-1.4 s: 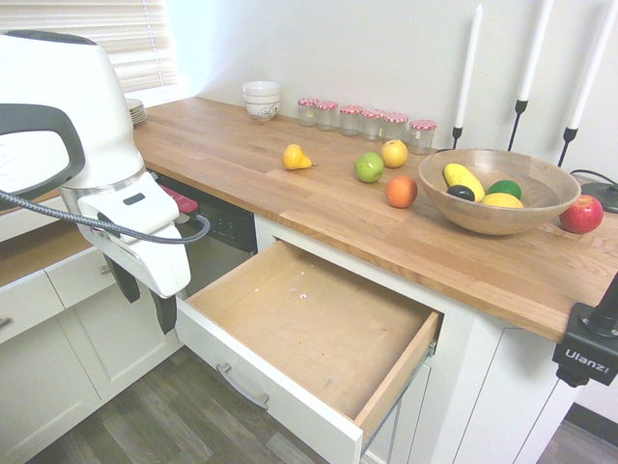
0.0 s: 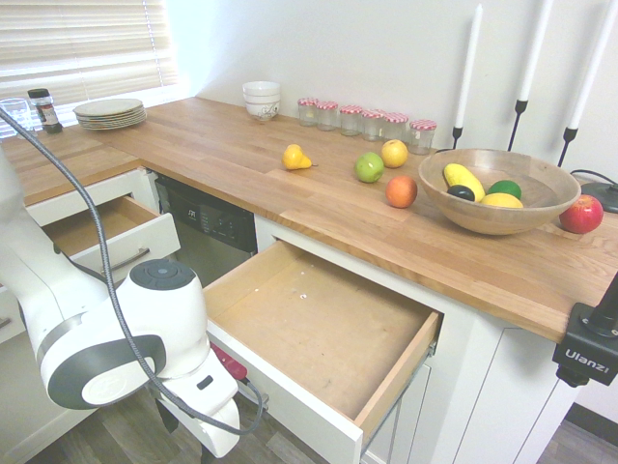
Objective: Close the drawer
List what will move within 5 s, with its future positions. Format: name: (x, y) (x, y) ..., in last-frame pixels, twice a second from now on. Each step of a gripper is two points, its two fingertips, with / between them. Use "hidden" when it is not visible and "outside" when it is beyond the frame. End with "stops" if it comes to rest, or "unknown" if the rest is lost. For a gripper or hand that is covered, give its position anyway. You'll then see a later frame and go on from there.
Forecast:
white wooden drawer with metal handle: (305, 346) (305, 346) (305, 346) (305, 346) (305, 346) (308, 343) (322, 330) (336, 314) (348, 302) (354, 295) (354, 295)
gripper: (206, 458)/(175, 426) (229, 451)/(196, 424) (231, 445)/(204, 423) (225, 436)/(211, 425) (224, 424)/(224, 424) (243, 403)/(243, 403) (268, 376)/(268, 376) (289, 349)/(289, 349) (313, 324)/(313, 324) (323, 315)/(323, 315) (319, 321)/(319, 321)

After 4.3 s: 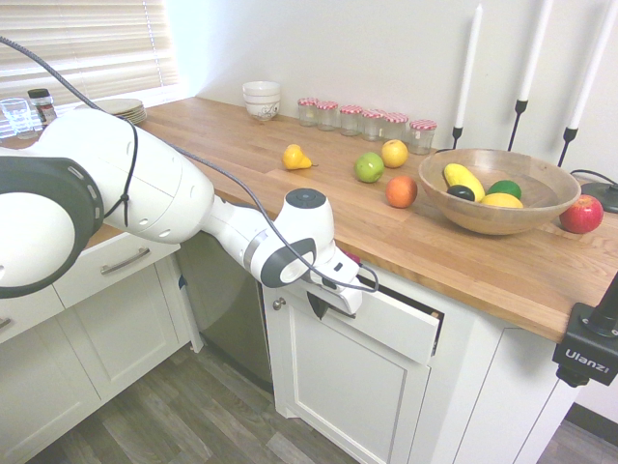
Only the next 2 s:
gripper: (322, 313)/(322, 313) (323, 316)/(323, 316) (305, 330)/(305, 330) (275, 323)/(275, 323) (217, 350)/(217, 350)

